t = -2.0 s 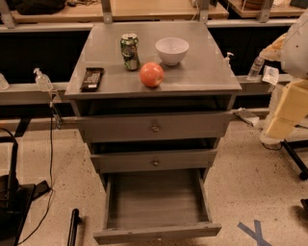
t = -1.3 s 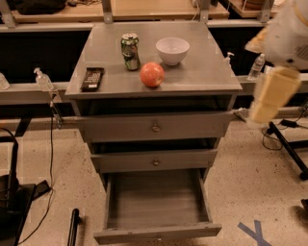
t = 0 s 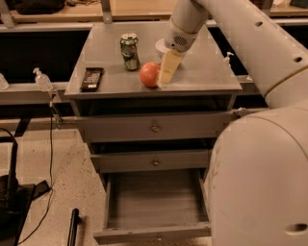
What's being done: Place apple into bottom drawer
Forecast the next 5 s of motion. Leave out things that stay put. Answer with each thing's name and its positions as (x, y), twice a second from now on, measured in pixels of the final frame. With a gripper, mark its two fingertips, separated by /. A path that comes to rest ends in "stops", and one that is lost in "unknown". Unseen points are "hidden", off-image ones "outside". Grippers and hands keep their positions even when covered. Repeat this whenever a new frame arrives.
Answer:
red apple: (152, 74) (152, 74) (152, 75) (151, 78) (153, 78) (158, 80) (163, 81) (163, 82) (167, 89) (173, 100) (180, 114)
robot gripper: (162, 86)/(159, 50) (152, 90)/(154, 51) (144, 93)/(148, 57) (145, 91)/(147, 65) (146, 91)/(149, 67) (151, 93)/(154, 69) (156, 94)/(158, 71) (157, 96)/(157, 72) (161, 104)/(160, 79) (167, 116)/(166, 88) (172, 129)/(173, 101)

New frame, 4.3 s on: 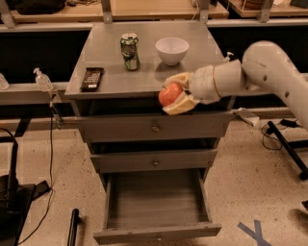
red apple: (171, 95) (177, 109) (184, 124) (189, 141) (188, 148) (192, 151) (202, 166) (201, 180) (201, 184) (197, 185) (193, 187)
robot gripper: (165, 111)/(164, 84) (170, 125)/(170, 97) (176, 138)/(177, 110) (181, 155)/(182, 127) (179, 161)/(181, 134) (184, 165)/(186, 138) (194, 178)/(197, 153) (194, 191)/(196, 168) (194, 195)/(196, 172) (191, 196)/(193, 174) (187, 197)/(190, 177)

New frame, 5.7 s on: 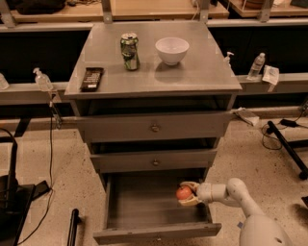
red apple: (184, 194) (180, 198) (178, 200) (177, 200) (174, 200) (172, 201) (171, 201) (171, 202) (170, 203) (175, 203) (179, 201)
robot gripper: (179, 202)/(180, 184) (175, 207)/(176, 189) (173, 209)/(175, 191) (172, 209)/(174, 191) (169, 209)/(171, 191) (167, 210)/(169, 192) (167, 210)/(169, 193) (166, 211)/(168, 193) (165, 212)/(168, 193) (167, 221)/(173, 185) (168, 221)/(173, 184)

